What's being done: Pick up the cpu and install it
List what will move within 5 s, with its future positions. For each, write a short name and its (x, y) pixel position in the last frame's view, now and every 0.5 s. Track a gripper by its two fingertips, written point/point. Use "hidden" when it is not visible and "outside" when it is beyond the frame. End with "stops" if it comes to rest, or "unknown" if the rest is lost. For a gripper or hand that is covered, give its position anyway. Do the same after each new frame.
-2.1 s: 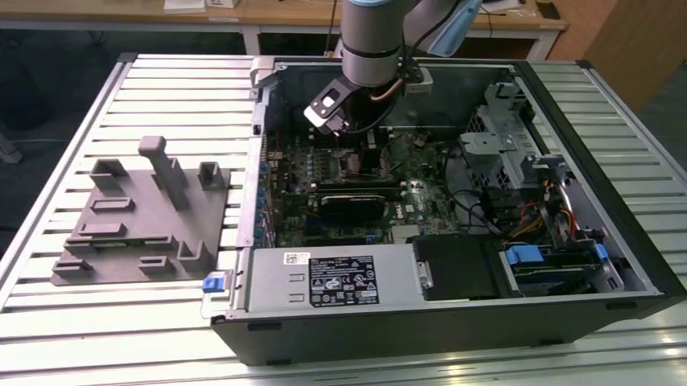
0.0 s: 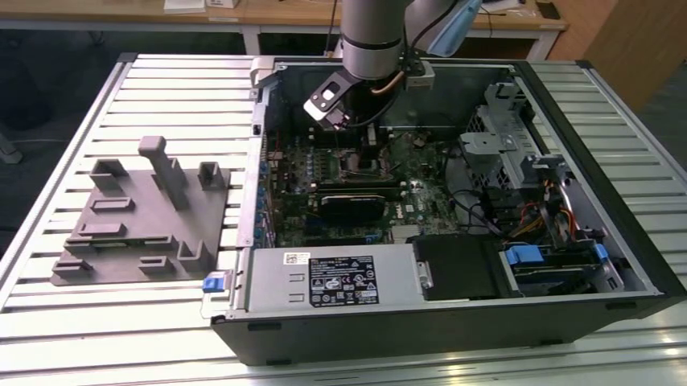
gripper: (365, 173)/(363, 159) (364, 169)/(363, 163) (364, 166)/(364, 166) (364, 167)/(364, 166) (364, 168)/(364, 167) (363, 169)/(363, 168) (363, 169)/(363, 168) (364, 167)/(364, 167) (364, 165)/(364, 165) (365, 160)/(365, 160) (366, 152)/(366, 152)

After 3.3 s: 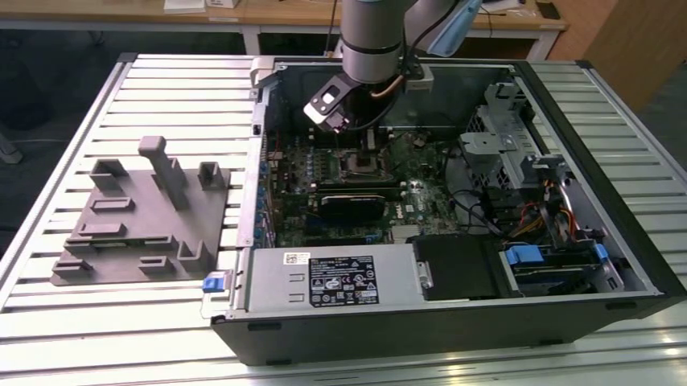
gripper: (364, 168)/(363, 168) (364, 166)/(364, 166) (364, 162)/(364, 162) (365, 155)/(365, 155) (366, 148)/(366, 148) (367, 145)/(367, 145) (367, 144)/(367, 144) (367, 144)/(367, 144) (368, 144)/(368, 144) stops

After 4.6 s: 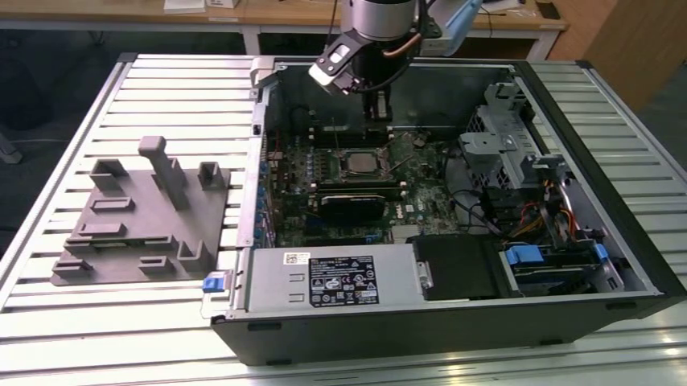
gripper: (372, 144)/(372, 144) (374, 144)/(374, 144) (376, 144)/(376, 144) (379, 144)/(379, 144) (382, 144)/(382, 144) (385, 144)/(385, 144) (387, 144)/(387, 144) (391, 144)/(391, 143) (396, 144)/(396, 143) (401, 143)/(400, 143) (405, 143)/(405, 143)

